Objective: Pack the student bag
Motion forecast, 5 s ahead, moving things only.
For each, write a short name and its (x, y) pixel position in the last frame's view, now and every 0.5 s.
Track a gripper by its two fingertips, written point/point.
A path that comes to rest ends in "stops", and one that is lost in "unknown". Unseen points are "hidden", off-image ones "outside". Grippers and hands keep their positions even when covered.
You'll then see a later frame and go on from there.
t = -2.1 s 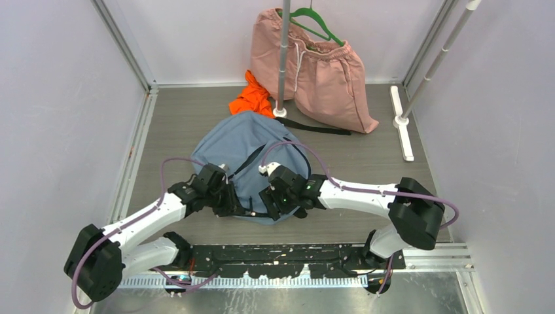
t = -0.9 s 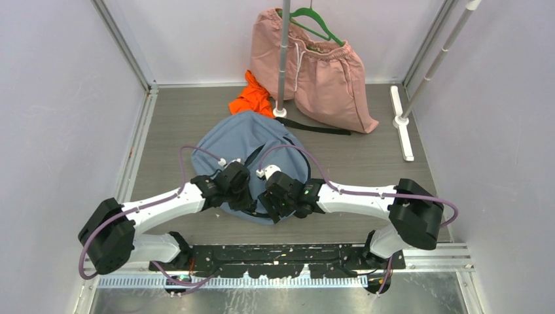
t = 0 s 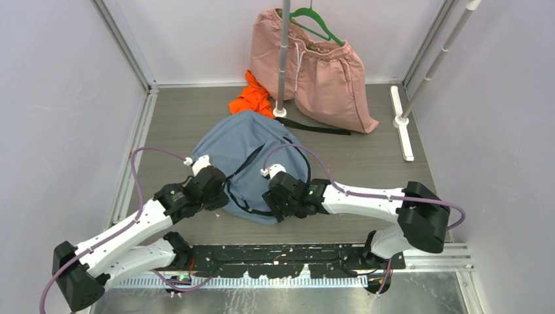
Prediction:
robot's left gripper: (227, 198)/(228, 198) (241, 203)/(251, 201) (245, 213)/(250, 211) (243, 209)/(249, 207) (244, 208)/(244, 208) (242, 202)/(243, 202) (239, 201)/(239, 201) (238, 199)/(238, 199) (237, 198)/(237, 197) (230, 194)/(230, 194) (221, 186)/(221, 186)
robot's right gripper: (275, 213)/(289, 203) (272, 208)/(285, 199) (270, 212)/(278, 205) (269, 212)/(277, 205) (270, 211)/(277, 205) (272, 210)/(280, 204) (257, 219)/(264, 209) (249, 216)/(257, 206) (250, 206)/(251, 205) (251, 203)/(251, 203) (256, 204)/(256, 204)

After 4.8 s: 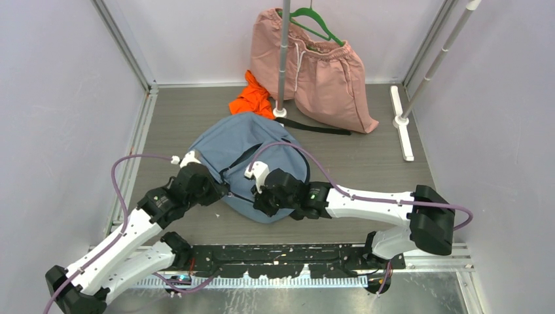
robot's left gripper: (225, 190)/(226, 189) (219, 184)/(219, 184) (212, 180)/(213, 179) (198, 182)/(206, 174) (191, 186)/(197, 177) (191, 187)/(198, 178) (191, 189)/(198, 180) (197, 191)/(207, 177) (201, 178)/(208, 165) (207, 176)/(211, 167) (213, 173)/(213, 173)
robot's right gripper: (256, 204)/(256, 204) (256, 204)/(256, 203) (258, 209)/(268, 198) (223, 177)/(233, 166) (220, 175)/(229, 163) (218, 174)/(222, 167) (221, 169)/(221, 169) (227, 161)/(228, 161) (221, 162)/(222, 161) stops

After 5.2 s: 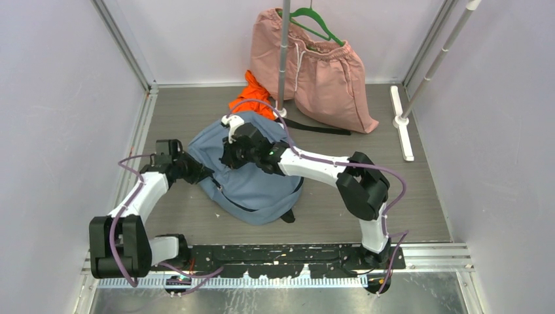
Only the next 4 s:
robot's left gripper: (212, 172)/(212, 171) (210, 171)/(210, 170) (206, 171)/(206, 171) (199, 174)/(200, 173) (195, 170)/(195, 170) (185, 160)/(185, 160) (188, 169)/(190, 167) (177, 165)/(188, 159) unknown
robot's right gripper: (223, 160)/(224, 160) (232, 154)/(233, 153) (245, 145)/(246, 144) (268, 134)/(268, 134) (272, 139)/(272, 139) (281, 133)/(281, 133) (282, 129)/(300, 130) (303, 146)/(330, 147) unknown

